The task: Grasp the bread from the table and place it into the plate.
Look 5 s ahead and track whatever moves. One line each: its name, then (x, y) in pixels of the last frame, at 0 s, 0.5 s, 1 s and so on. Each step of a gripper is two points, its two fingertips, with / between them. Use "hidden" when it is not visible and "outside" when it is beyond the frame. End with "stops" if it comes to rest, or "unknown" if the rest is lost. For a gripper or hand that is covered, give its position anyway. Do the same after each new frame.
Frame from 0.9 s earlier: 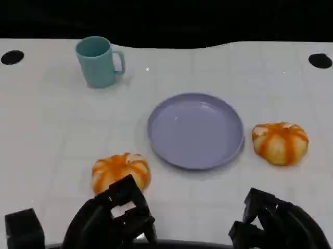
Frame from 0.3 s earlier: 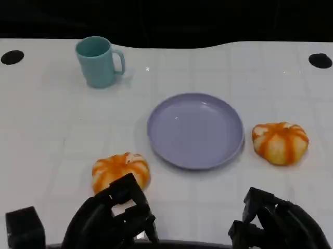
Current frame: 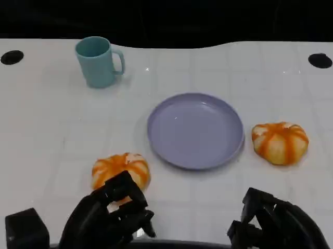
orange striped bread roll: (121, 178) (121, 178) (121, 178) (121, 178) (121, 178) (122, 175) (122, 170) (122, 165) (122, 148) (125, 130) (163, 110)
left gripper: (153, 213)/(153, 236) (149, 202)/(153, 162) (133, 209)/(145, 147) (126, 204)/(142, 150) (119, 199)/(139, 153) (121, 195)/(137, 155) (124, 191)/(136, 157) (127, 188)/(135, 159) (126, 174)/(133, 145) (129, 158)/(136, 129) (163, 137)/(171, 107)
right gripper: (231, 233)/(241, 247) (227, 234)/(238, 245) (226, 233)/(237, 241) (226, 233)/(237, 241) (226, 233)/(237, 240) (226, 233)/(237, 240) (227, 233)/(238, 240) (228, 233)/(239, 239) (225, 234)/(238, 232) (224, 235)/(236, 223) (226, 235)/(238, 225)

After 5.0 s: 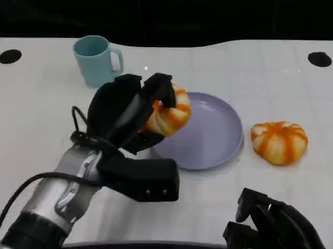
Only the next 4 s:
orange striped bread roll: (163, 110) (189, 114) (182, 137) (180, 142) stops
left gripper: (163, 137)/(171, 107) (189, 136)/(198, 107) (190, 142)/(208, 98) (190, 147)/(203, 94) (180, 162)/(187, 131) (163, 186)/(166, 193) (158, 205)/(160, 230) (158, 217)/(161, 244) (157, 219)/(159, 245)
right gripper: (226, 235)/(238, 225) (225, 237)/(237, 232) (223, 237)/(236, 234) (224, 237)/(236, 235) (224, 237)/(237, 237) (225, 238)/(237, 239) (227, 239)/(239, 244) (229, 239)/(241, 248) (230, 240)/(241, 248)

